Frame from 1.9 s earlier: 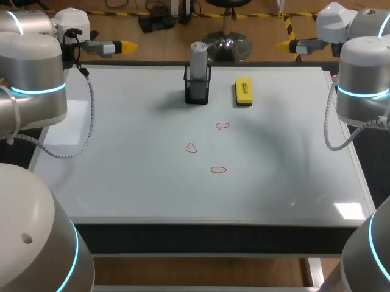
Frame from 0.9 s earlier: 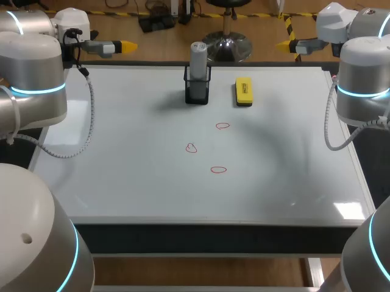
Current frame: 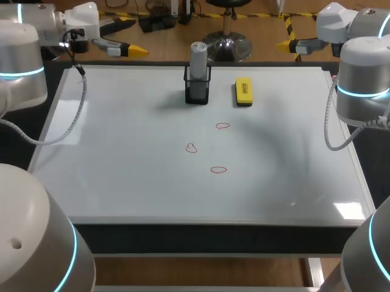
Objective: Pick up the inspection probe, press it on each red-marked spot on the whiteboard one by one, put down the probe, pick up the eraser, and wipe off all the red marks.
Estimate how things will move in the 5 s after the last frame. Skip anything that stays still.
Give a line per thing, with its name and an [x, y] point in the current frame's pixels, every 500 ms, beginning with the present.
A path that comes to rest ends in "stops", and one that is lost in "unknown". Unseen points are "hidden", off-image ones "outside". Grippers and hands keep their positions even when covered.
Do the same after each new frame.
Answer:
gray cylindrical inspection probe: [198, 71] [198, 71] [198, 71] [198, 71] [198, 71] [198, 71] [198, 71] [198, 70] [199, 67] [199, 59] [197, 47]
robot's left gripper: [141, 35] [155, 40] [170, 43] [183, 48] [194, 51] [206, 52] [208, 54] [208, 56] [208, 54] [210, 45] [208, 33]

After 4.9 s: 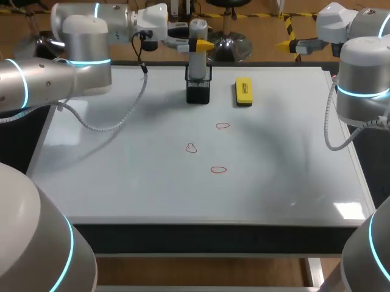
gray cylindrical inspection probe: [197, 49] [196, 36] [176, 27] [154, 36] [136, 44] [126, 49] stops
robot's left gripper: [208, 35] [206, 20] [186, 10] [162, 18] [140, 29] [133, 33] stops
robot's right gripper: [296, 32] [296, 32] [296, 32] [296, 32] [296, 32] [296, 32] [286, 44] [288, 60] [279, 57] [273, 56] [272, 55]

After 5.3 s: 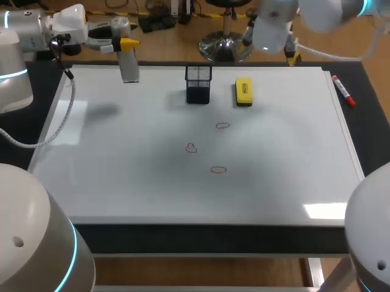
yellow whiteboard eraser: [244, 92] [244, 92] [244, 92] [244, 92] [244, 92] [245, 92] [246, 91] [247, 91] [257, 82] [283, 83] [302, 88]
robot's right gripper: [267, 59] [259, 72] [251, 83] [246, 89] [247, 88] [247, 86] [247, 88] [248, 89] [258, 80] [286, 81] [305, 88]

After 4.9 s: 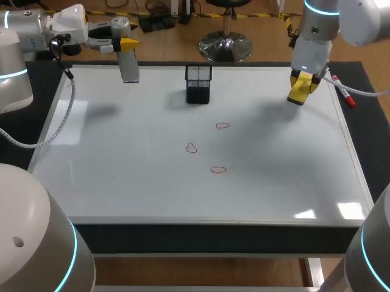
gray cylindrical inspection probe: [126, 49] [126, 49] [126, 49] [145, 59] [166, 77] [176, 97] [184, 109] [187, 117] [187, 119] [188, 122] [189, 123]
robot's left gripper: [133, 33] [133, 33] [133, 33] [155, 44] [179, 62] [186, 83] [195, 94] [197, 101] [197, 103] [198, 107] [199, 109]

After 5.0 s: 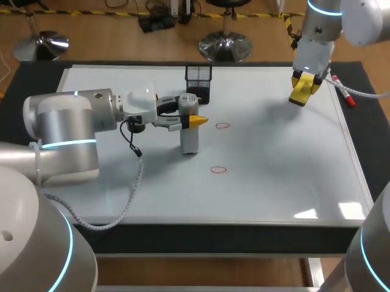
gray cylindrical inspection probe: [189, 123] [189, 124] [185, 126] [175, 131] [162, 138] [142, 146] [121, 155] [109, 158] [104, 158] stops
yellow whiteboard eraser: [303, 89] [303, 89] [303, 89] [303, 89] [303, 89] [303, 89] [303, 89] [303, 89] [299, 91] [278, 101] [253, 114]
robot's left gripper: [199, 109] [199, 109] [198, 109] [189, 110] [175, 123] [157, 135] [131, 141] [113, 140] stops
robot's right gripper: [305, 88] [305, 88] [305, 88] [305, 88] [305, 88] [305, 88] [305, 88] [305, 88] [305, 88] [282, 96] [255, 118]

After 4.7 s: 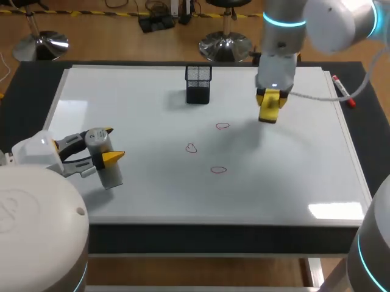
yellow whiteboard eraser: [270, 105] [241, 120] [212, 134] [191, 143] [184, 143] [178, 143] [183, 143] [194, 140] [199, 135] [211, 127] [194, 142]
robot's right gripper: [271, 104] [240, 125] [210, 142] [186, 142] [176, 140] [178, 142] [185, 141] [196, 139] [200, 133] [213, 123] [194, 139]

